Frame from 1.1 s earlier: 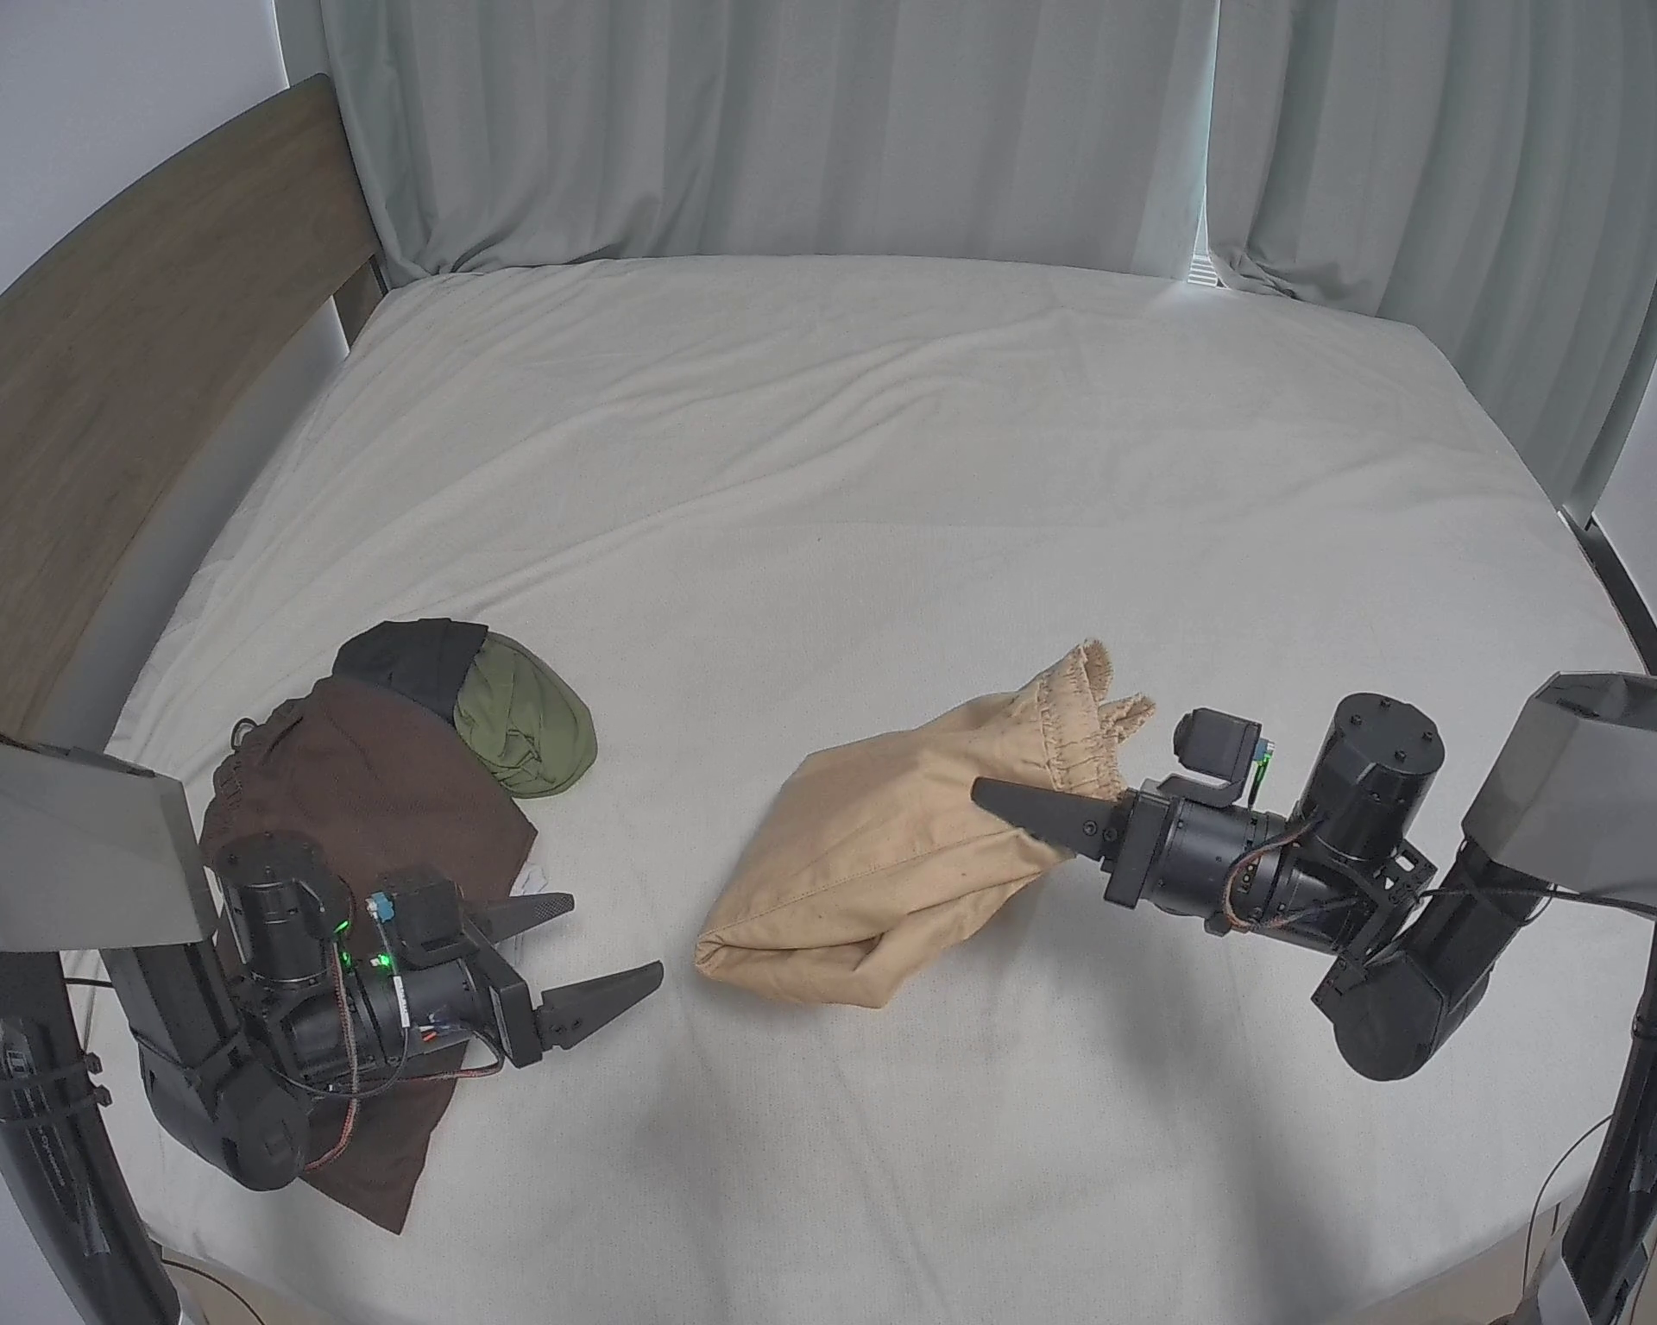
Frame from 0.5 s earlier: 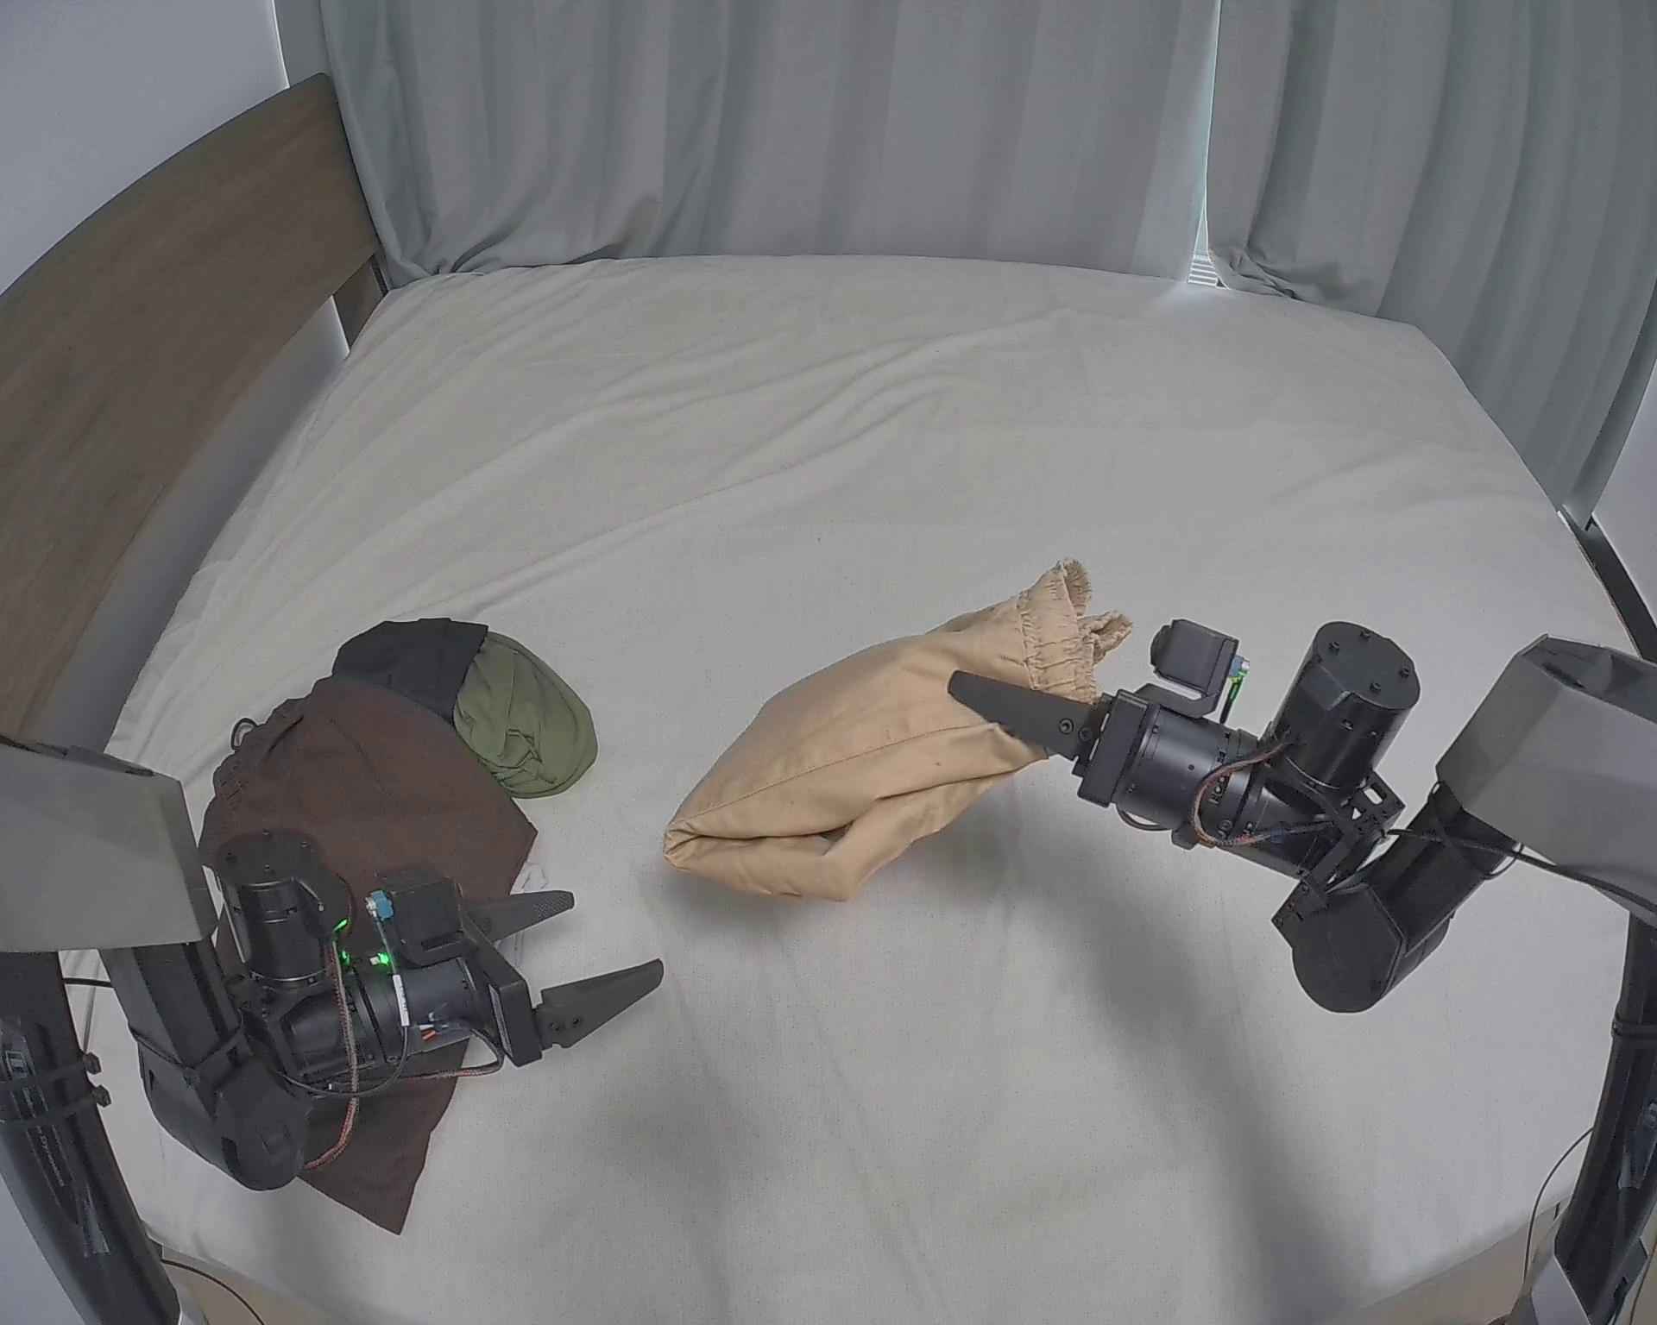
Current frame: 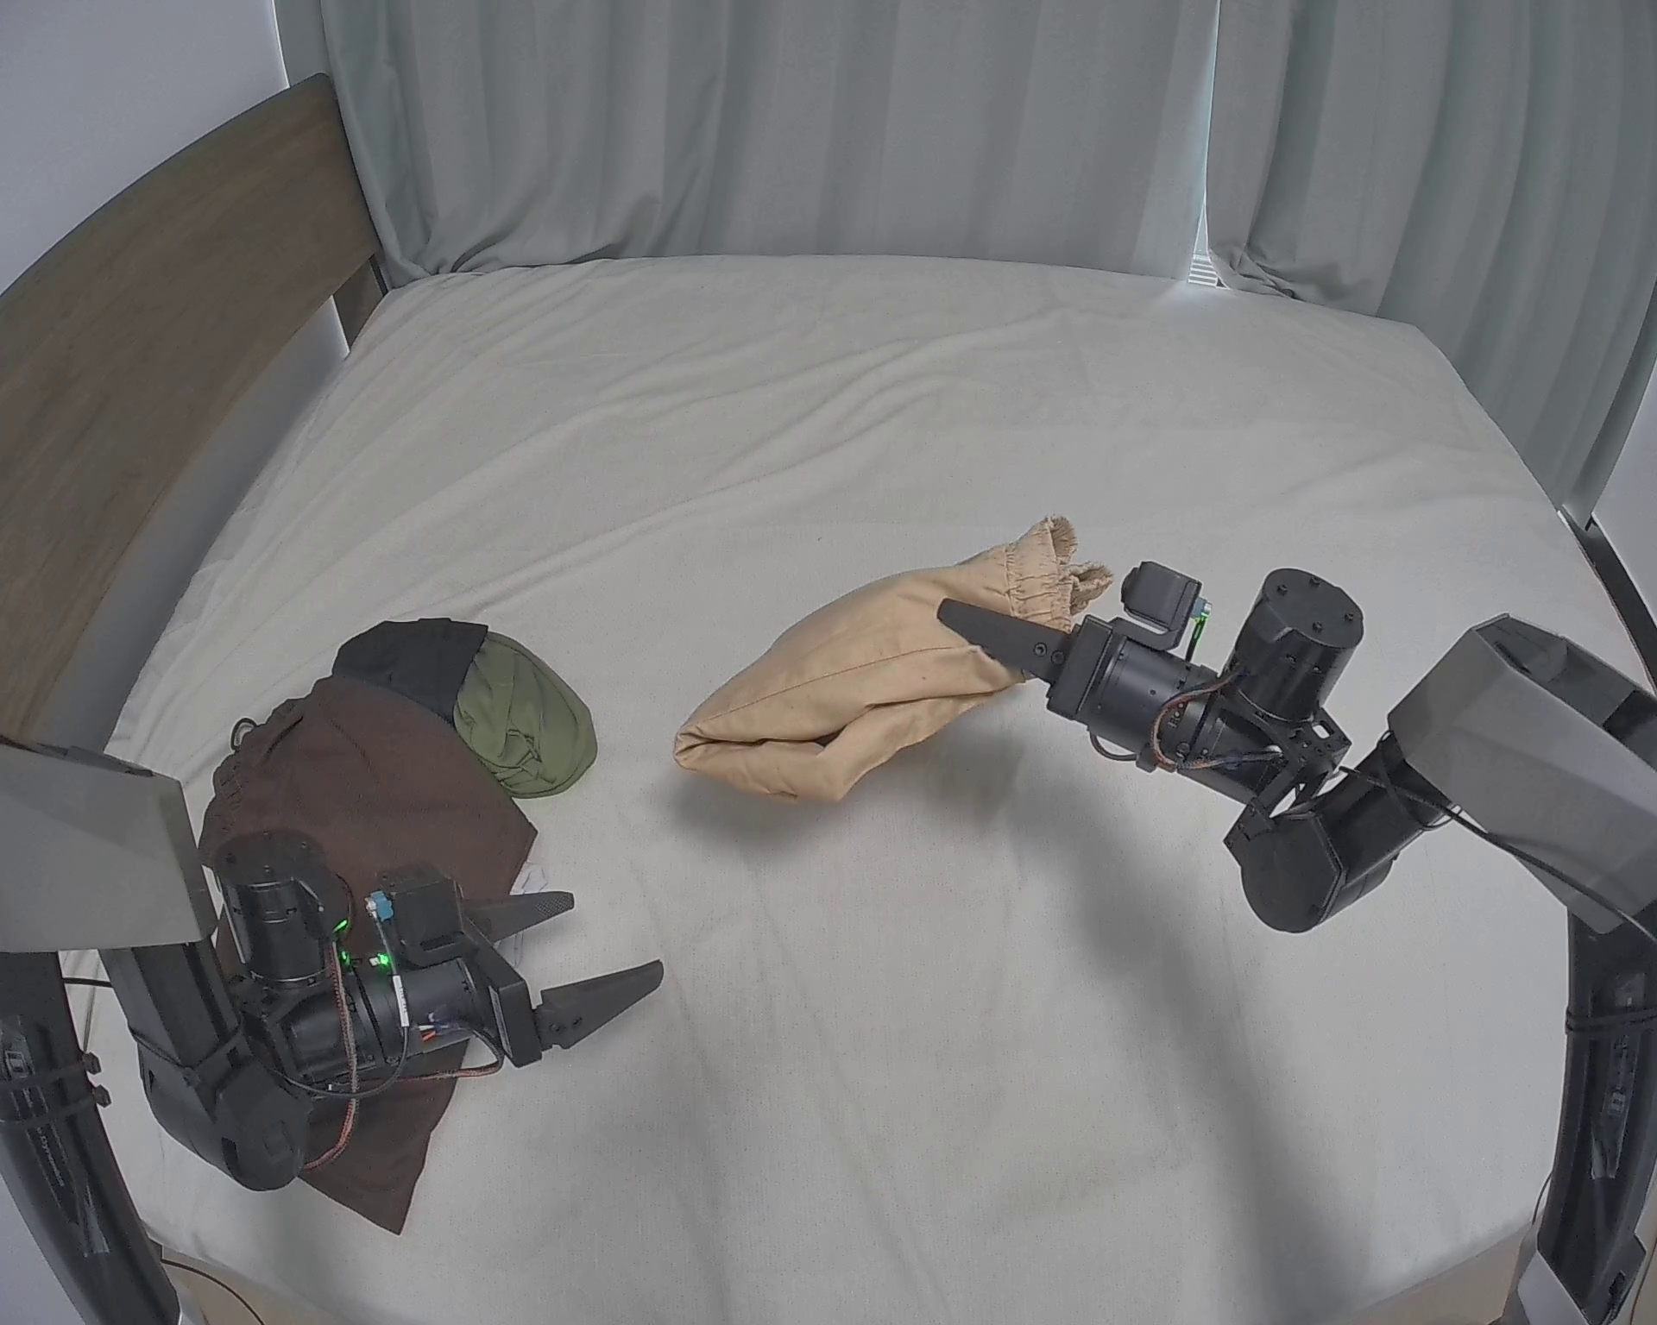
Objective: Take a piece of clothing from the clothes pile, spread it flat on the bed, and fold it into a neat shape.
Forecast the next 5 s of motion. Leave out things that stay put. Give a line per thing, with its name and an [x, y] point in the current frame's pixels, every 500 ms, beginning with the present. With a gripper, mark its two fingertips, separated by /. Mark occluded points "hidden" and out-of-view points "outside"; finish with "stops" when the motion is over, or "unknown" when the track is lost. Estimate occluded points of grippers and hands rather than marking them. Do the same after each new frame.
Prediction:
tan shorts: [883, 668] [886, 709] [893, 662] [899, 600] [897, 607] [900, 661] [902, 716] [905, 741] stops
robot's right gripper: [946, 606]/[953, 610] [945, 651]/[953, 655] [953, 602]/[961, 606] [951, 519]/[959, 525] [945, 602]/[954, 606] [954, 742]/[963, 744] [961, 781]/[973, 783] [958, 843]/[1005, 839] [947, 961]/[1002, 933] [932, 770]/[980, 759] [989, 727]/[1035, 731]

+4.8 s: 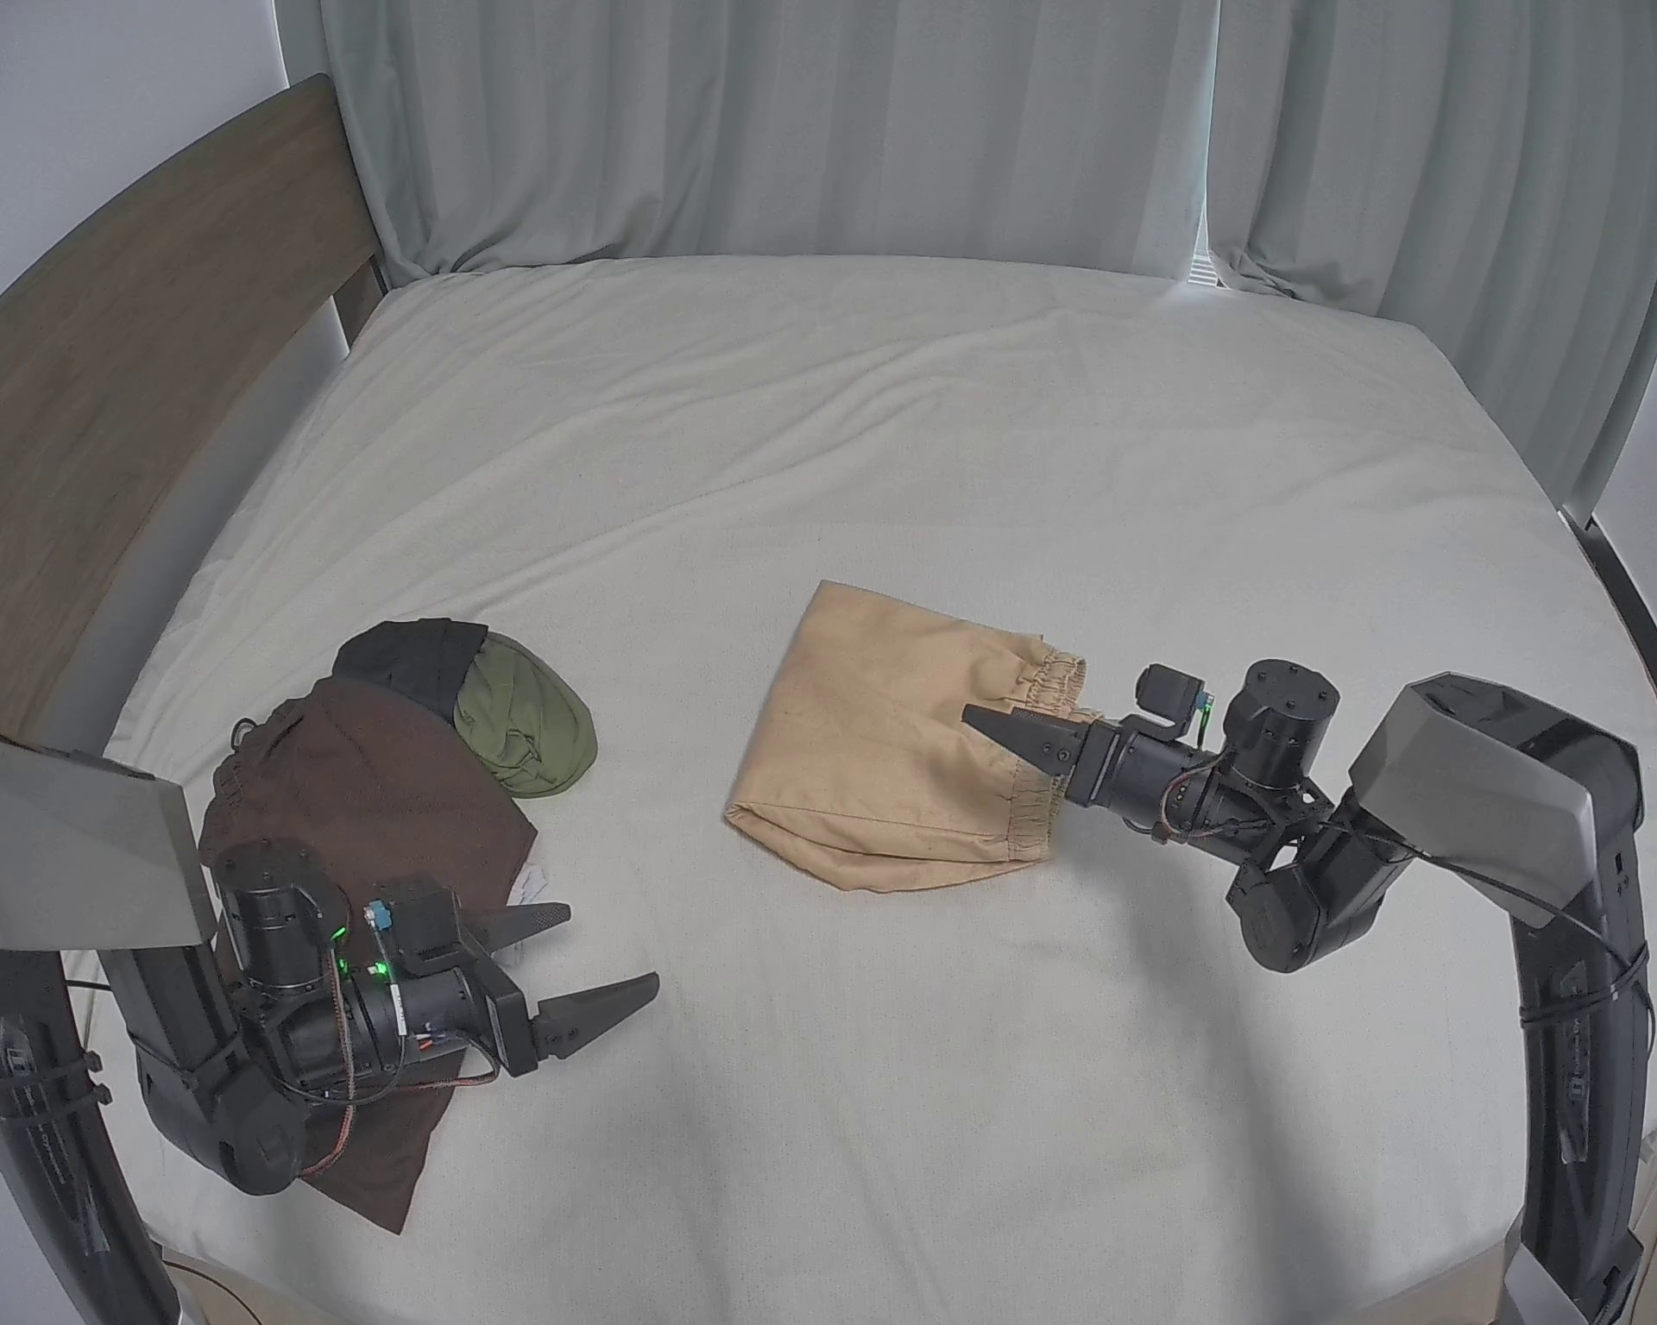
robot's left gripper: [570, 915]/[654, 985] [571, 919]/[655, 988] [574, 914]/[658, 985] [603, 897]/[680, 999] [657, 1028]/[702, 1216] [634, 1096]/outside [417, 953]/[495, 1226] [278, 1055]/[379, 1284] [191, 1138]/outside [104, 1105]/[228, 1215] [70, 1109]/[186, 1171]
robot's right gripper: [971, 709]/[1017, 711] [993, 760]/[1039, 763] [1000, 745]/[1047, 744] [1056, 836]/[1120, 788] [1180, 909]/[1260, 814] [1397, 850]/[1469, 761] [1536, 925]/[1600, 803] [1575, 1108]/[1651, 957] [1550, 1124]/[1649, 1025] [1591, 1078]/outside [1557, 1112]/[1646, 1050]

